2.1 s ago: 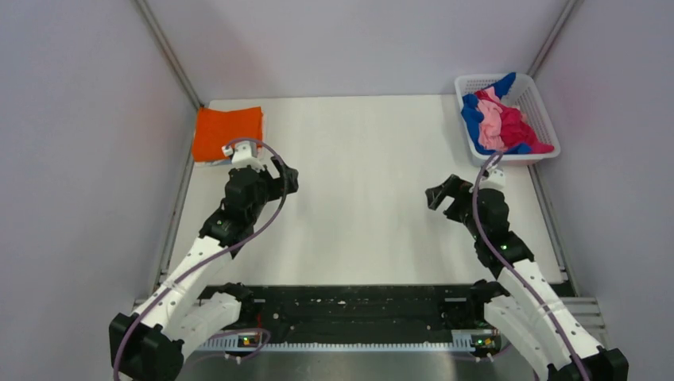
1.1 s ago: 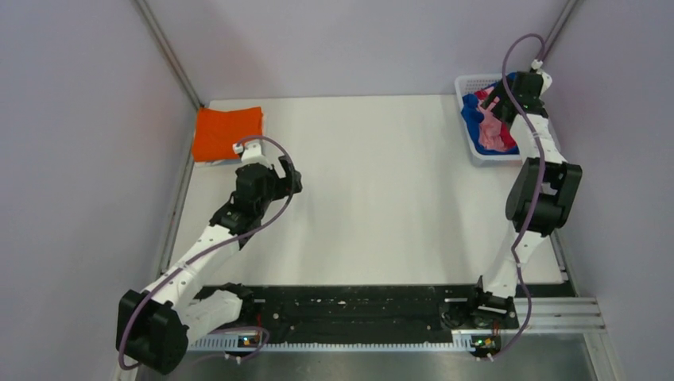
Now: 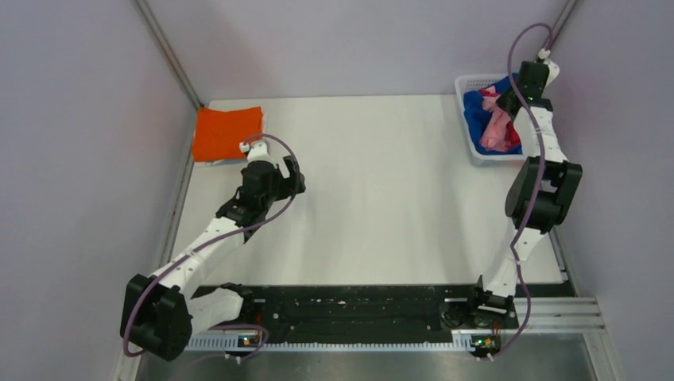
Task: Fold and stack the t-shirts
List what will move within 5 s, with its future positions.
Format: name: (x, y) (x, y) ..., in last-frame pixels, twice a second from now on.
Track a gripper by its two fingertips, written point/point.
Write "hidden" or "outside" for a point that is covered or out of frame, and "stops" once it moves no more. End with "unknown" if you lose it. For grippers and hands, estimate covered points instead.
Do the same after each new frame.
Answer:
blue printed t-shirt: (490, 117) (493, 120) (479, 154) (477, 159) (477, 159) (477, 159) (477, 159) (476, 137) (441, 122) (362, 141) (359, 174)
light pink t-shirt: (497, 122) (526, 97) (522, 114) (506, 115) (506, 120) (504, 121) (499, 121) (504, 123) (505, 124) (495, 122) (494, 122)
magenta t-shirt: (516, 126) (536, 133) (548, 136) (543, 135) stops
robot's left gripper: (275, 184)/(302, 176) (276, 182)/(303, 174) (276, 182)/(303, 174) (276, 184)/(303, 176) (277, 183)/(304, 176) (278, 180)/(305, 173) (278, 180)/(304, 173) (278, 180)/(304, 173) (277, 180)/(303, 173) (266, 178)/(292, 170) (258, 188)/(285, 175)
robot's right gripper: (504, 102)/(505, 102) (567, 40)/(567, 41) (546, 48)/(547, 48) (516, 107)/(517, 107) (511, 101)/(536, 113) (486, 101)/(512, 113) (475, 133)/(479, 135) (485, 108)/(485, 108) (483, 38)/(483, 38) (375, 75)/(376, 74) (408, 162)/(431, 165)

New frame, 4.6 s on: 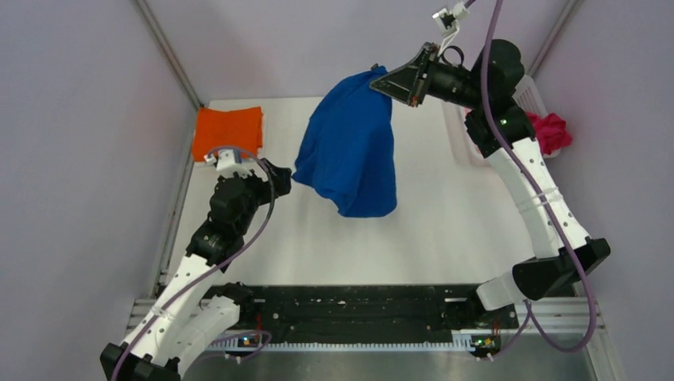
blue printed t-shirt: (350, 145) (362, 181) (370, 205) (370, 205) (369, 206) (364, 209) (363, 208) (362, 188) (346, 180) (319, 189) (307, 196)
robot's left gripper: (262, 179)/(289, 170) (261, 191)/(288, 179) (273, 199)/(299, 187) (281, 191)/(303, 180) (296, 188)/(296, 188) (283, 199)/(283, 199) (281, 198)/(281, 198) (277, 177)/(277, 177) (229, 101)/(229, 101) (143, 76)/(143, 76) (193, 46)/(193, 46)
robot's right gripper: (370, 82)/(370, 82) (420, 165)/(449, 171) (414, 166)/(442, 170) (401, 200)/(429, 204) (403, 212)/(431, 214) (358, 277)/(375, 262) (365, 265)/(369, 263) (399, 201)/(400, 201) (429, 119)/(429, 119) (458, 118)/(458, 117) (422, 109)/(423, 108)

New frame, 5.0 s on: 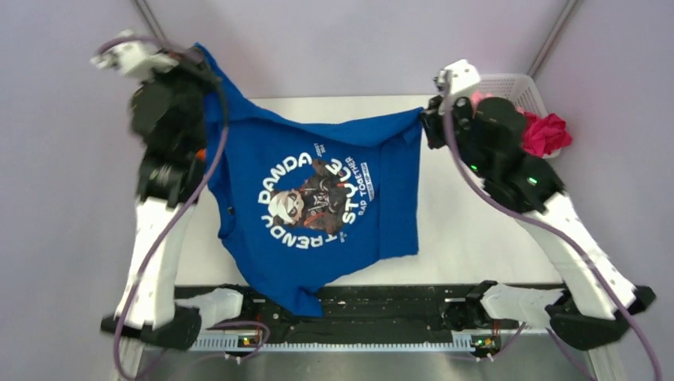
blue printed t-shirt: (306, 196) (336, 191) (336, 190) (336, 190) (336, 190) (348, 186) (352, 179) (348, 175) stops
robot's left gripper: (200, 47)/(200, 47) (272, 111)/(289, 104) (266, 120)/(292, 107) (294, 186)/(318, 174) (293, 193)/(316, 180) (296, 180)/(319, 167) (288, 168)/(309, 153) (286, 159)/(308, 146) (284, 188)/(309, 174) (292, 233)/(316, 219) (277, 228)/(301, 214)
robot's right gripper: (421, 111)/(421, 111) (417, 132)/(432, 129) (420, 136)/(450, 138) (384, 221)/(404, 217) (393, 232)/(399, 231) (429, 219)/(429, 220) (461, 232)/(462, 232) (467, 229)/(486, 242) (419, 195)/(445, 205) (410, 206)/(436, 214) (406, 211)/(432, 220)

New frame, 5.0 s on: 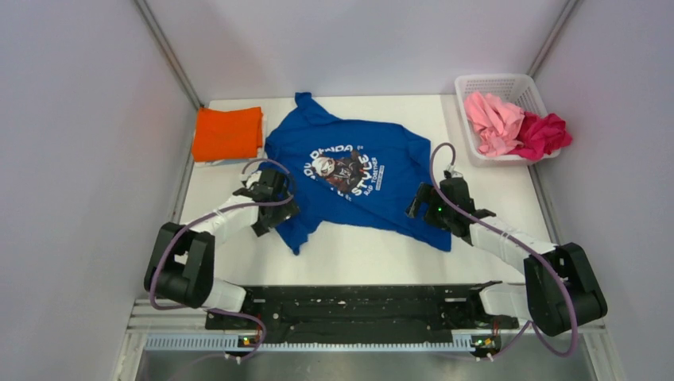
robot's left gripper: (268, 230)/(293, 215) (258, 220)/(283, 204) (269, 250)/(290, 242) (281, 213)/(282, 213) (266, 191)/(291, 181) (271, 196)/(288, 189) (275, 200)/(275, 200) (262, 256)/(265, 254) (251, 256)/(270, 243) (255, 264)/(270, 249) (256, 268)/(265, 255)

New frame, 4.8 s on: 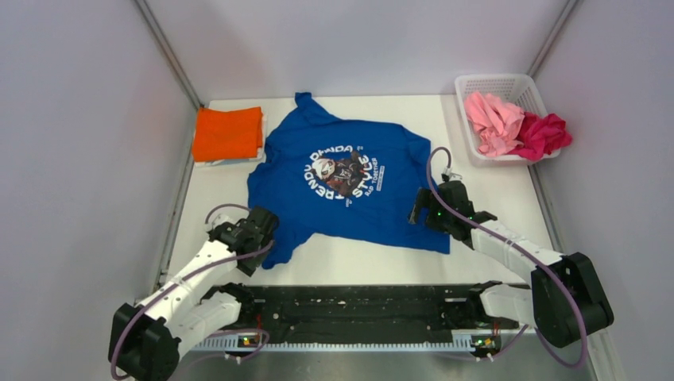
blue printed t-shirt: (340, 183) (340, 183) (340, 183) (340, 183) (340, 181) (340, 178) (335, 161) (332, 159) (343, 185) (358, 212) (351, 207)
robot's left gripper: (252, 266)/(265, 249) (264, 265)/(268, 260) (266, 254)/(266, 254) (263, 231)/(263, 231) (262, 217)/(262, 217) (258, 212)/(258, 212) (246, 180)/(246, 180) (155, 99)/(155, 99) (62, 77)/(62, 77) (219, 46)/(219, 46) (277, 98)/(289, 96)
robot's right gripper: (409, 216)/(436, 223) (409, 216)/(436, 223) (413, 214)/(440, 222) (430, 230)/(458, 241) (433, 244)/(452, 253) (436, 241)/(436, 241) (449, 184)/(449, 184) (507, 118)/(507, 118) (545, 129)/(545, 129) (488, 128)/(489, 128) (444, 142)/(454, 144)

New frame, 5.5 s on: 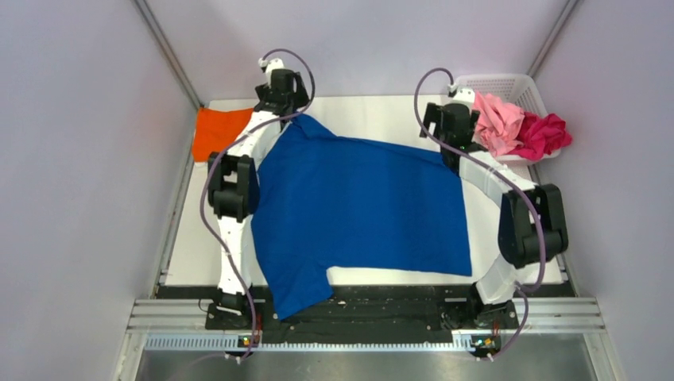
blue printed t-shirt: (351, 206) (351, 206) (353, 214) (356, 224) (356, 224) (356, 223) stops
robot's left gripper: (276, 107)/(300, 98) (299, 179)/(324, 168) (294, 215)/(320, 205) (287, 214)/(314, 204) (304, 189)/(329, 179) (303, 190)/(328, 181) (301, 190)/(326, 180) (297, 165)/(319, 150) (312, 158)/(331, 142) (324, 143)/(340, 128) (346, 109)/(358, 95)
robot's right gripper: (427, 125)/(456, 129) (399, 191)/(426, 194) (401, 216)/(430, 220) (405, 212)/(435, 217) (406, 179)/(432, 189) (411, 154)/(436, 164) (405, 126)/(429, 135) (385, 179)/(410, 184) (387, 184)/(411, 190) (388, 185)/(413, 190) (392, 187)/(418, 191)

